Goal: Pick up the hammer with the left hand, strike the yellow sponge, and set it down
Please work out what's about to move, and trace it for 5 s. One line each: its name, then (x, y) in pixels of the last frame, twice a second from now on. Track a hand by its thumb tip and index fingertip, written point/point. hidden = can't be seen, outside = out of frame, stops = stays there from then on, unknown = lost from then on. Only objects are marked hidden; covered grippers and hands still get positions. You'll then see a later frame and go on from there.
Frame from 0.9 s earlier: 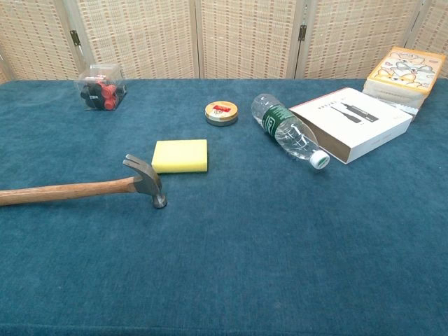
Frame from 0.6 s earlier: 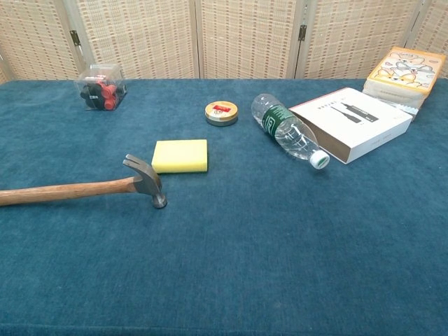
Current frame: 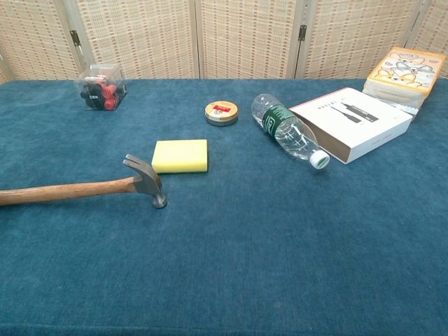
claw hammer with wooden handle: (88, 188) (88, 188) (88, 188) (88, 188) (88, 188) (88, 188) (88, 188) (88, 187) (89, 183) (92, 163) (105, 129)
left robot hand: outside (39, 207)/(76, 140) (69, 208)/(99, 166) (77, 206)/(104, 177) (81, 205)/(106, 184) (82, 203)/(105, 187) (85, 201)/(104, 190) (88, 197)/(103, 191) (89, 190)/(102, 188) (94, 170)/(109, 169) (109, 136)/(123, 138)

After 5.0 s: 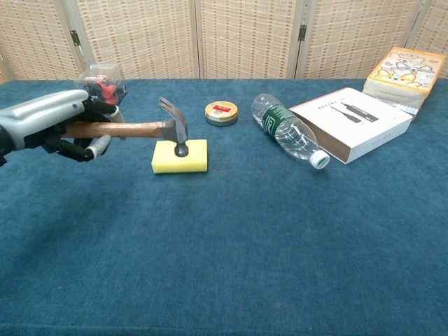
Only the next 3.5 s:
claw hammer with wooden handle: (105, 129) (120, 120) (122, 132) (121, 124) (120, 143) (105, 164) (98, 187) (97, 191)
left robot hand: (109, 136)/(123, 138) (127, 127)/(141, 129) (131, 138)/(143, 140) (129, 129)/(142, 131) (129, 149)/(142, 151) (111, 172)/(128, 174) (93, 193)/(120, 158) (19, 157)/(41, 101)

